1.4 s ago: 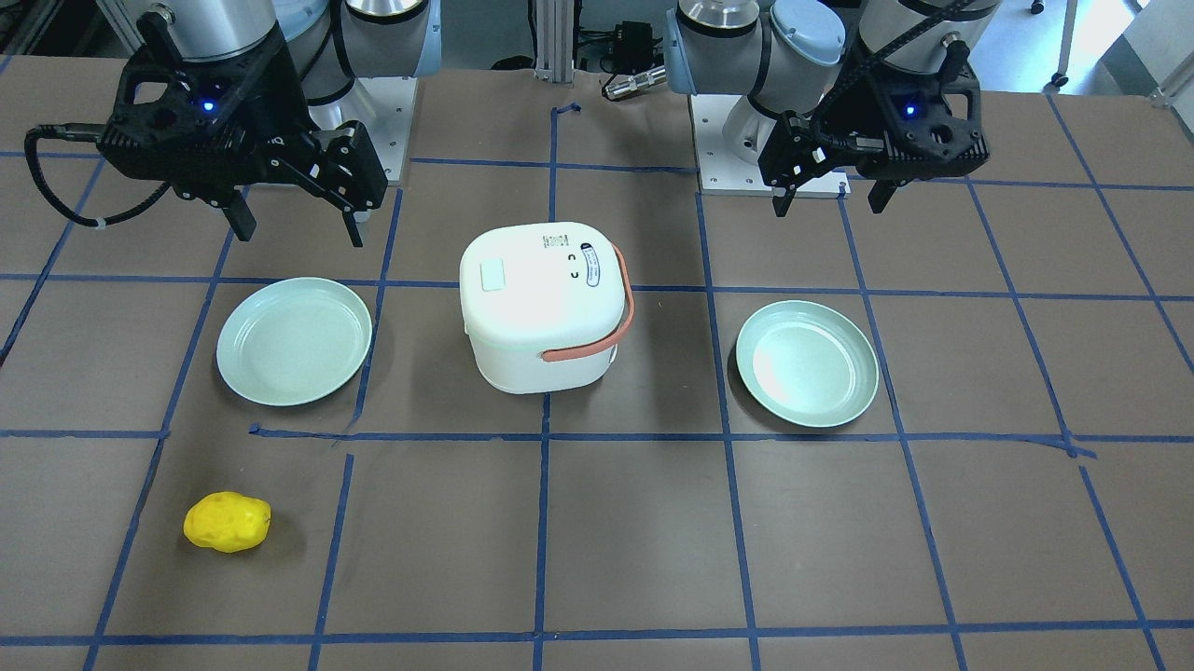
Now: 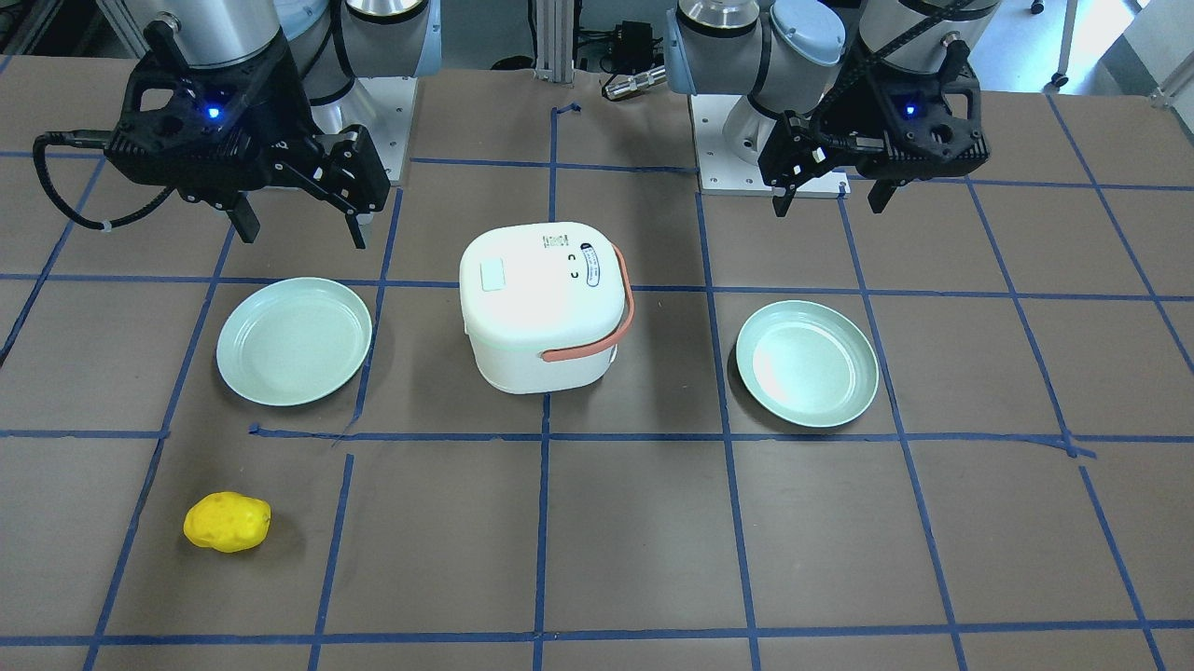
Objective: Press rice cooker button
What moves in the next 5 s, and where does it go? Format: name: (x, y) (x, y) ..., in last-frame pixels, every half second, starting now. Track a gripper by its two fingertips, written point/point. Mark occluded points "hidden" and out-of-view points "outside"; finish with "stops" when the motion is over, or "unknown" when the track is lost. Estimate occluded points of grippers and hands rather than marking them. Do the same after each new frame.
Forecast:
robot's right gripper: (360, 242)/(257, 236) (361, 242)/(258, 235) (386, 247)/(308, 244) (453, 253)/(444, 253) (507, 272)/(500, 272) (508, 277)/(501, 277) (500, 284)/(493, 285) (493, 286)/(486, 287) (494, 286)/(486, 286) (493, 284)/(485, 285) (490, 277)/(482, 277)

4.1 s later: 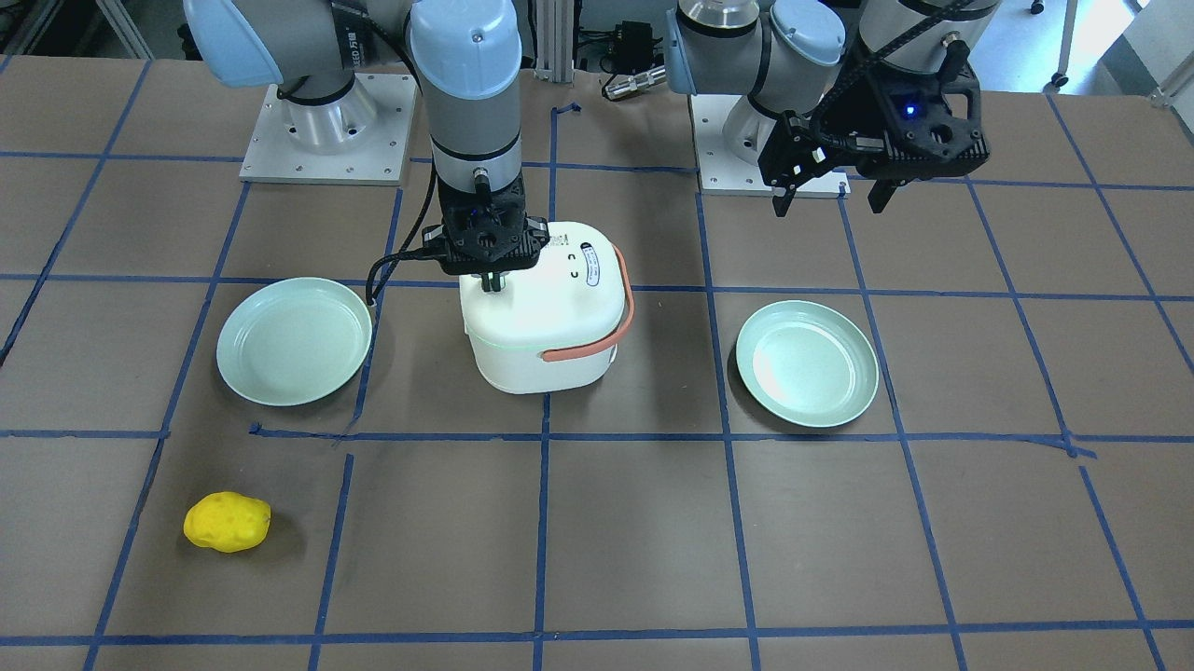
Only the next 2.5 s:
white rice cooker lid: (541, 281) (541, 281) (541, 281) (555, 270) (582, 249) (609, 227)
robot's right gripper: (494, 285)/(486, 286) (492, 282)/(484, 283) (491, 277)/(483, 277) (492, 268)/(477, 270) (470, 222)/(380, 219) (356, 235)/(252, 223)

